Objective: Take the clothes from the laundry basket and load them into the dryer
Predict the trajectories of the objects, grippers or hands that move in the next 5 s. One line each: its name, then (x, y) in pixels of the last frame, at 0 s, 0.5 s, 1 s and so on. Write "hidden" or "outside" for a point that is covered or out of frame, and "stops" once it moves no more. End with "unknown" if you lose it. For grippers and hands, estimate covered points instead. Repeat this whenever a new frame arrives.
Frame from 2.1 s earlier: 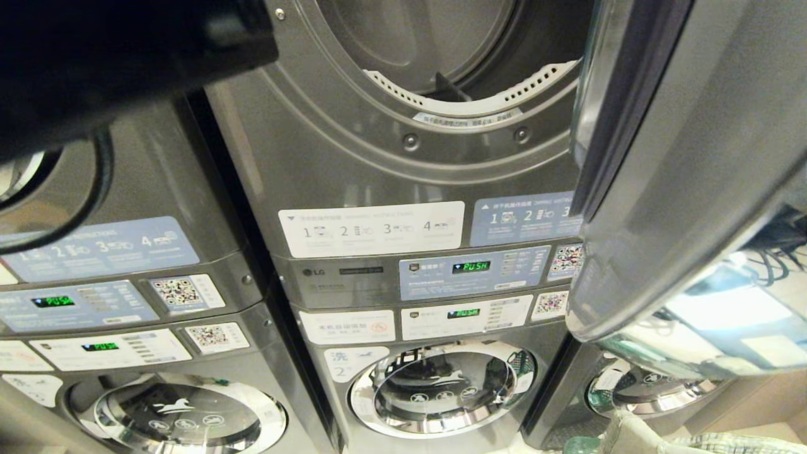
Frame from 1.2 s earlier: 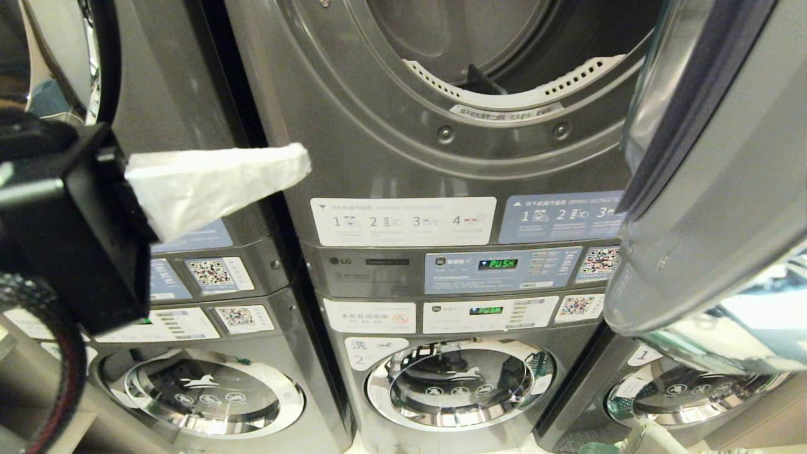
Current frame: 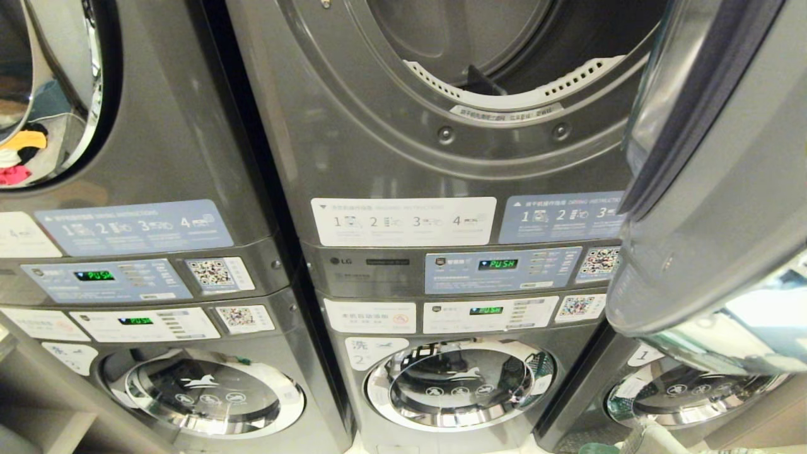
round dryer door: (738, 164) (738, 164) (738, 164) (738, 164) (738, 164) (690, 107) (675, 88) (675, 88) (676, 88) (692, 92) (738, 111)
robot's left gripper: outside outside outside outside outside outside outside outside (131, 39) outside outside

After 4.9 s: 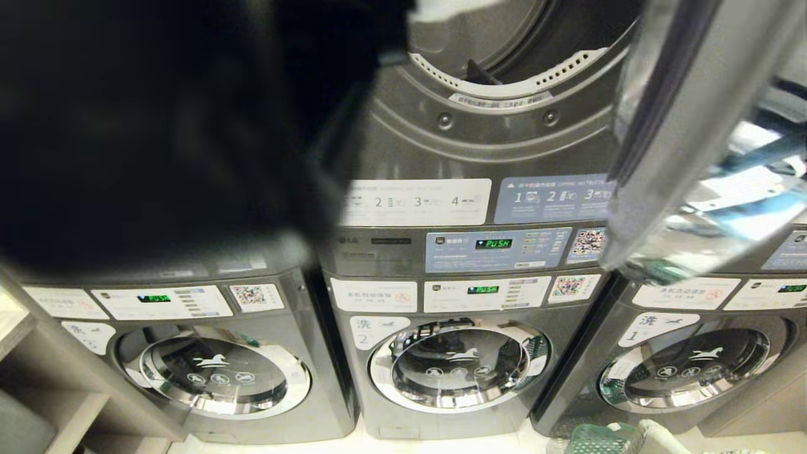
round dryer door: (721, 101) (769, 117) (781, 96) (784, 86) (784, 80) (785, 77) (786, 76) (786, 76) (786, 76) (783, 74) (778, 71)
robot's left gripper: outside outside (373, 8) (207, 394) outside outside outside outside outside stops

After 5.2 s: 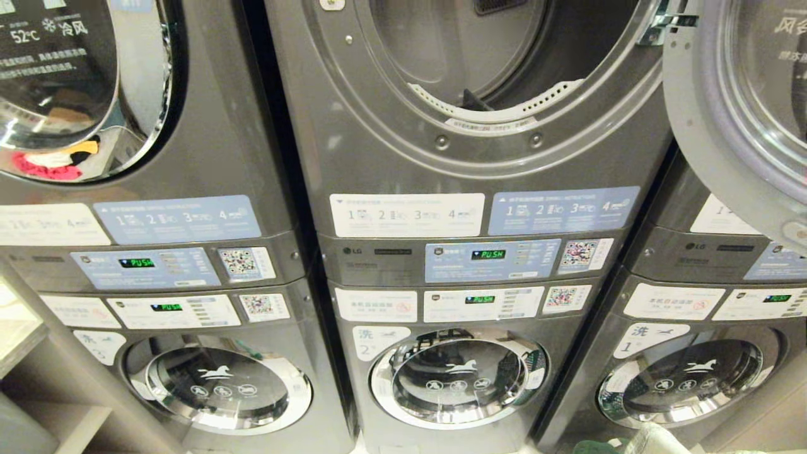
grey-green trousers: (658, 444) (658, 444) (658, 444) (647, 444) (635, 445) (624, 445) (641, 446) (657, 448) (700, 441) (771, 341) (766, 252)

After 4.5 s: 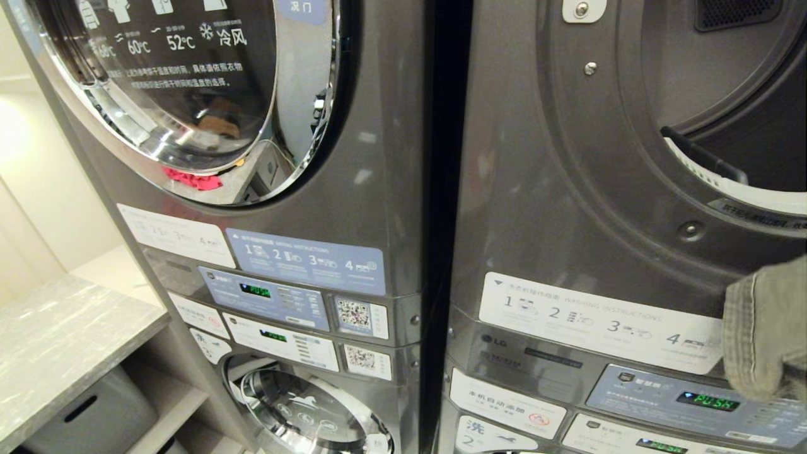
grey-green trousers: (775, 334) (765, 246) (754, 159) (750, 132) (746, 141) (744, 137) (749, 149) (754, 163) (754, 158) stops
robot's right gripper: outside outside outside outside (732, 1) outside (714, 19) (694, 67) (728, 88) outside outside

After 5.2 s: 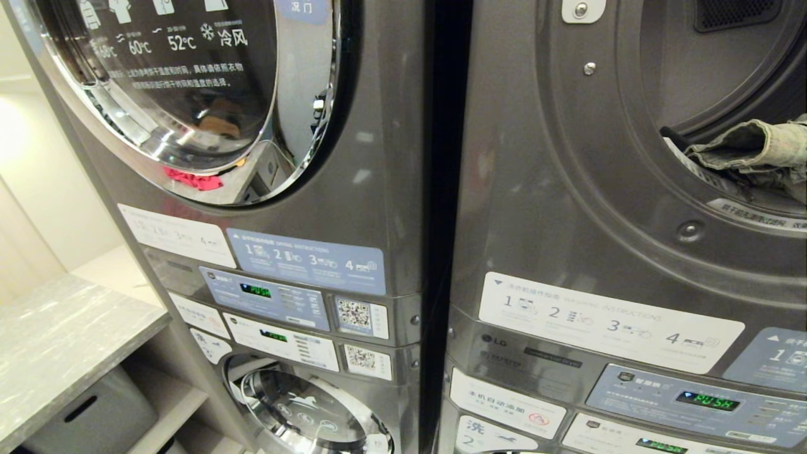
grey-green trousers: (754, 154) (753, 149) (750, 136) (738, 141) (738, 166) (716, 151) stops
robot's right gripper: outside outside (797, 136) (760, 57) (711, 107) (758, 17) outside (779, 76) (801, 352) outside outside

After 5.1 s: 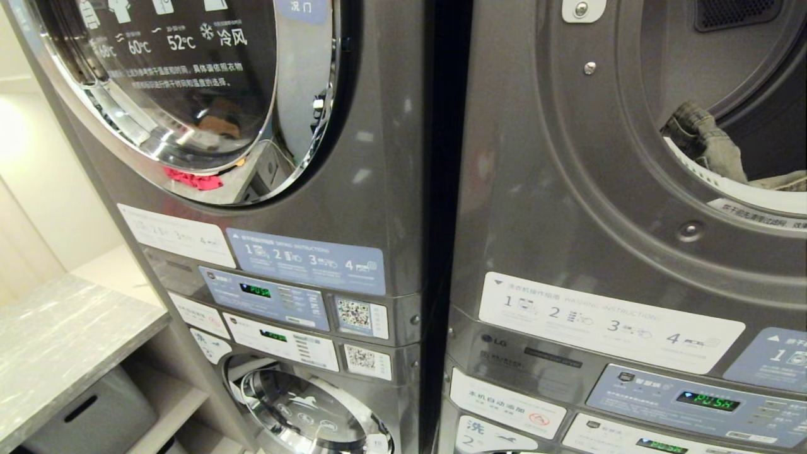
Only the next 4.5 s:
round dryer door: hidden hidden hidden hidden hidden hidden (789, 86) (774, 82) (753, 83) (738, 86)
grey-green trousers: (716, 151) (708, 150) (699, 148) (673, 138) (640, 126) (566, 119) (494, 113) (458, 113) (428, 115) (409, 116)

